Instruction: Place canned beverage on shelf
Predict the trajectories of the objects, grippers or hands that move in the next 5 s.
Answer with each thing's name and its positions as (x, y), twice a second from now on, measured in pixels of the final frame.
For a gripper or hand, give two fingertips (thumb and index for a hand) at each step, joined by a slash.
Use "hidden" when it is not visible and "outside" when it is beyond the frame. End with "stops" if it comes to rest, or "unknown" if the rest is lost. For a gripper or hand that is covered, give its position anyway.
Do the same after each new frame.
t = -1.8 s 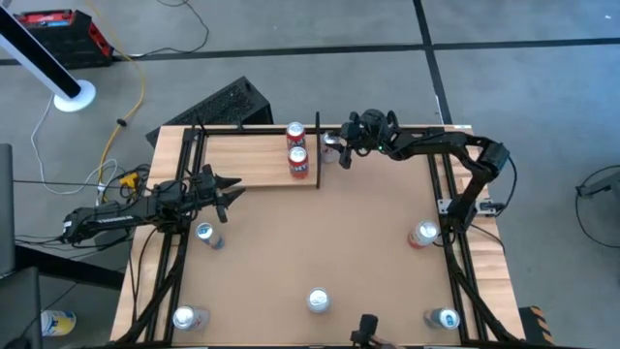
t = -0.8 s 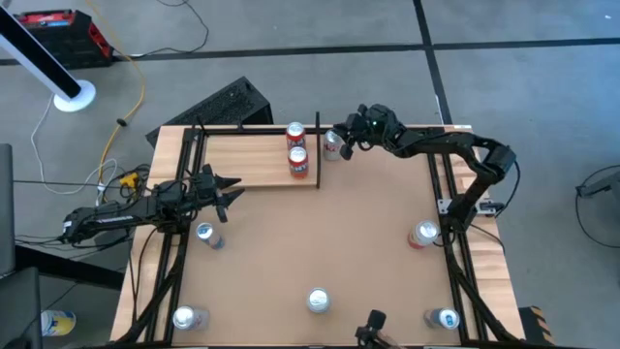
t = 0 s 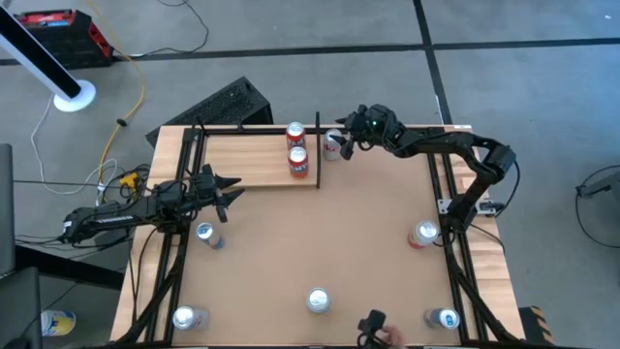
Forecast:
human hand: (379, 340)/(385, 328) (377, 340)/(382, 329) (378, 343)/(384, 329) (378, 344)/(385, 329) (379, 344)/(385, 329) (378, 344)/(384, 330) (377, 346)/(385, 335) (384, 346)/(393, 336) (387, 337)/(395, 323) (388, 324)/(400, 310) (380, 326)/(391, 312)
robot's right gripper: (329, 136)/(336, 122) (327, 136)/(334, 122) (327, 135)/(336, 119) (328, 137)/(339, 119) (329, 141)/(339, 123) (329, 143)/(338, 126) (332, 142)/(336, 133) (341, 138)/(341, 138) (337, 132)/(341, 125) (340, 112)/(349, 97) (336, 115)/(344, 100)

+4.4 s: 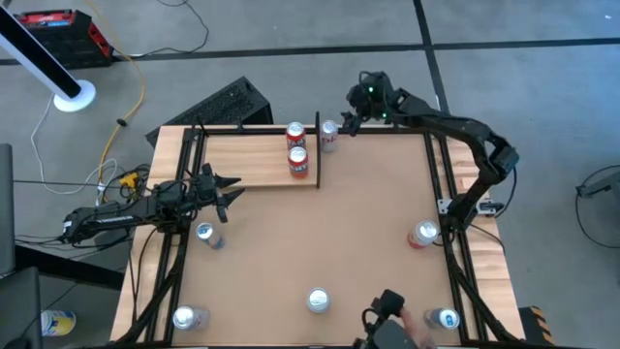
silver Diet Coke can: (328, 137) (328, 137) (328, 137) (328, 137) (328, 137) (328, 137) (328, 137) (327, 137) (332, 145) (333, 168) (334, 191)
human hand: (389, 324)/(402, 309) (382, 325)/(393, 311) (374, 327)/(384, 313) (380, 324)/(391, 311) (384, 324)/(394, 310) (382, 325)/(391, 311) (381, 325)/(390, 311) (382, 323)/(392, 309) (390, 334)/(403, 322) outside outside
robot's right gripper: (340, 115)/(349, 101) (336, 111)/(345, 96) (335, 131)/(340, 114) (335, 123)/(336, 107) (331, 130)/(332, 114) (329, 133)/(330, 116) (327, 133)/(328, 117) (327, 139)/(328, 123) (338, 151)/(337, 138) (341, 172)/(337, 160) (345, 202)/(339, 189)

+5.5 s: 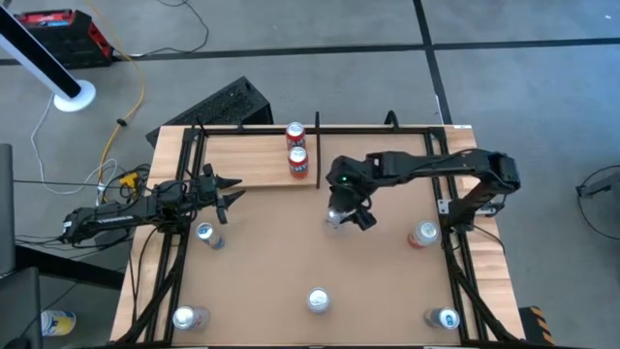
silver Diet Coke can: (335, 214) (327, 214) (319, 214) (312, 214) stops
robot's left gripper: (242, 182)/(245, 191) (242, 182)/(245, 191) (242, 180)/(245, 190) (248, 174)/(251, 192) (297, 185)/(295, 205) (322, 196)/(317, 215) (321, 199)/(317, 217) (319, 200)/(315, 219) (323, 195)/(319, 214) stops
robot's right gripper: (339, 224)/(329, 208) (318, 222)/(307, 206) (316, 218)/(306, 202) (346, 197)/(339, 179) (353, 194)/(350, 175) (352, 189)/(350, 170) stops

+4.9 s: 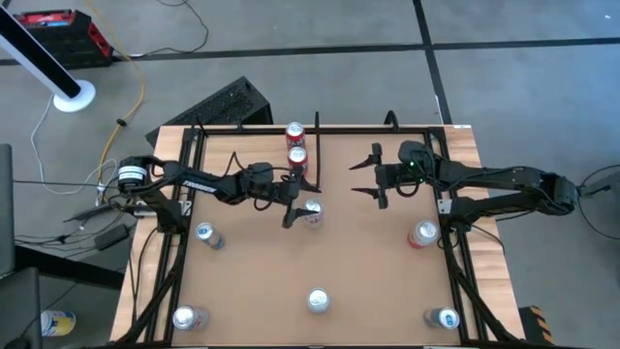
silver Diet Coke can: (313, 214) (313, 214) (313, 214) (312, 214) (312, 214) (311, 213) (309, 212) (306, 210) (280, 194) (271, 176) (269, 164)
robot's left gripper: (322, 192)/(320, 211) (323, 192)/(321, 212) (322, 184)/(323, 210) (321, 191)/(320, 216) (318, 196)/(317, 221) (317, 196)/(316, 220) (317, 198)/(316, 216) (310, 197)/(308, 215) (281, 180)/(282, 198) (268, 157)/(272, 174) (268, 147)/(273, 162)

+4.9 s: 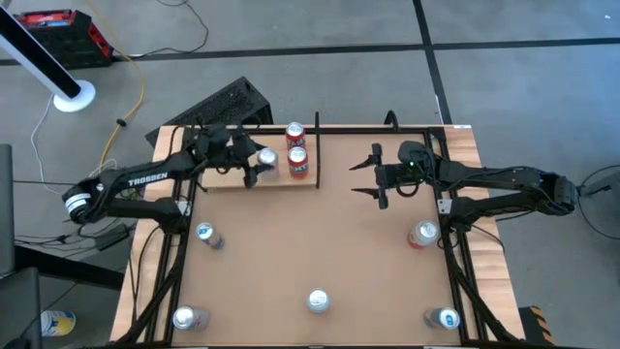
silver Diet Coke can: (269, 165) (269, 163) (269, 163) (269, 163) (269, 163) (270, 161) (272, 158) (273, 155) (273, 152) (273, 146) (272, 142)
robot's left gripper: (268, 148)/(273, 163) (268, 146)/(273, 164) (270, 138)/(275, 156) (266, 144)/(270, 163) (264, 174)/(265, 185) (265, 171)/(265, 171) (265, 162)/(265, 162) (273, 170)/(273, 170) (275, 156)/(275, 156) (278, 154)/(278, 154) (277, 148)/(277, 148)

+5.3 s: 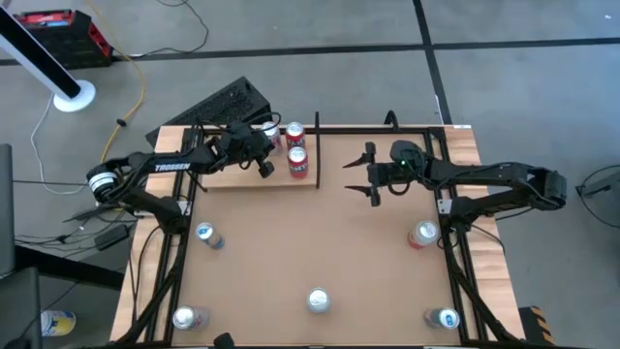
robot's left gripper: (275, 146)/(275, 146) (279, 149)/(279, 149) (255, 203)/(255, 203) (248, 216)/(248, 216) (238, 265)/(238, 265) (219, 298)/(219, 299) (224, 309)/(224, 309) (242, 291)/(239, 302) (228, 315)/(216, 334) (209, 327)/(201, 345) (200, 327)/(197, 344)
robot's right gripper: (345, 186)/(343, 167) (345, 186)/(343, 167) (345, 187)/(343, 168) (343, 190)/(342, 171) (342, 213)/(337, 194) (346, 240)/(338, 219) (345, 240)/(338, 218) (344, 235)/(337, 214) (344, 235)/(337, 214) (337, 237)/(330, 216) (331, 238)/(324, 216)

